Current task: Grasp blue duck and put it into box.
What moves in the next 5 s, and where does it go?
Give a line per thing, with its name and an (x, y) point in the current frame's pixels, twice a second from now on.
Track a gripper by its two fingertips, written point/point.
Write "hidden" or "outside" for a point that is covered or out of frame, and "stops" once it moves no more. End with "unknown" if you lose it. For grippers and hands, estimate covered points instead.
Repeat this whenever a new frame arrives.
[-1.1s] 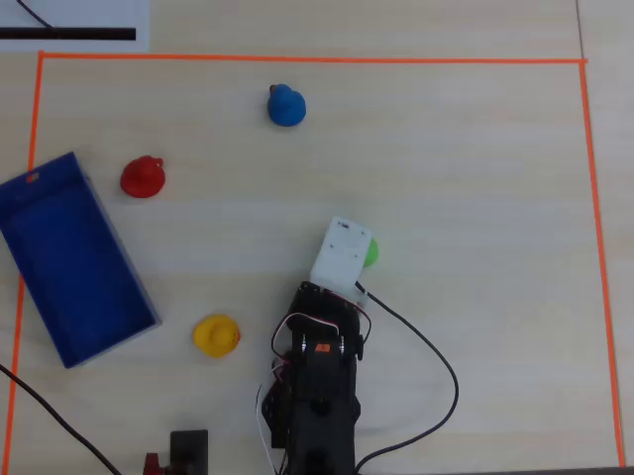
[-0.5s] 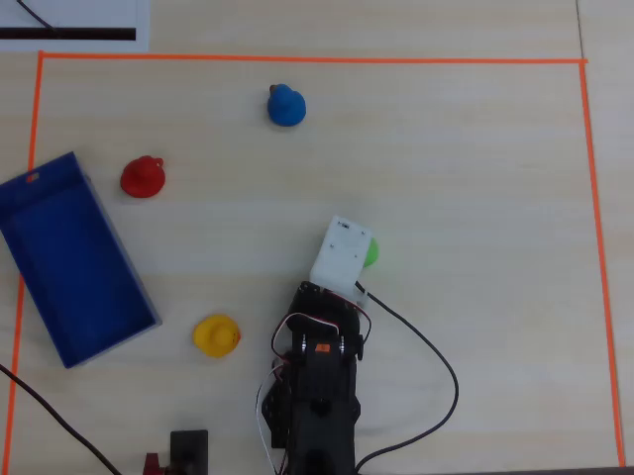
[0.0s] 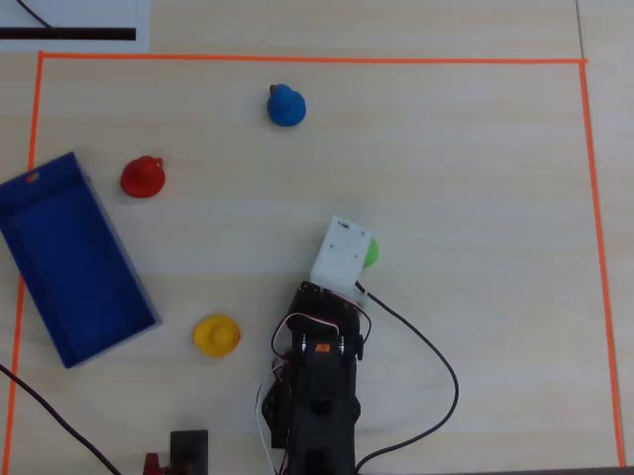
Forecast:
gripper: (322, 294)/(318, 292) (322, 294)/(318, 292) (322, 294)/(318, 292) (322, 294)/(317, 292) (320, 294)/(319, 293) (311, 163)/(258, 135) (305, 120)/(255, 98) (304, 101)/(252, 87) (316, 100)/(266, 88) (316, 103)/(286, 93) (318, 104)/(308, 98)

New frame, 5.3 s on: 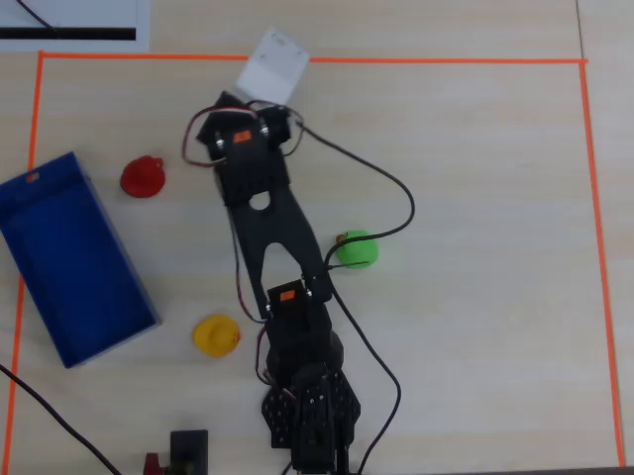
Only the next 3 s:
gripper: (242, 135)/(231, 128) (92, 300)/(78, 301) (95, 283)/(44, 283) (176, 185)/(167, 183) (308, 204)/(308, 204) (307, 289)/(307, 289) (309, 293)/(299, 291)

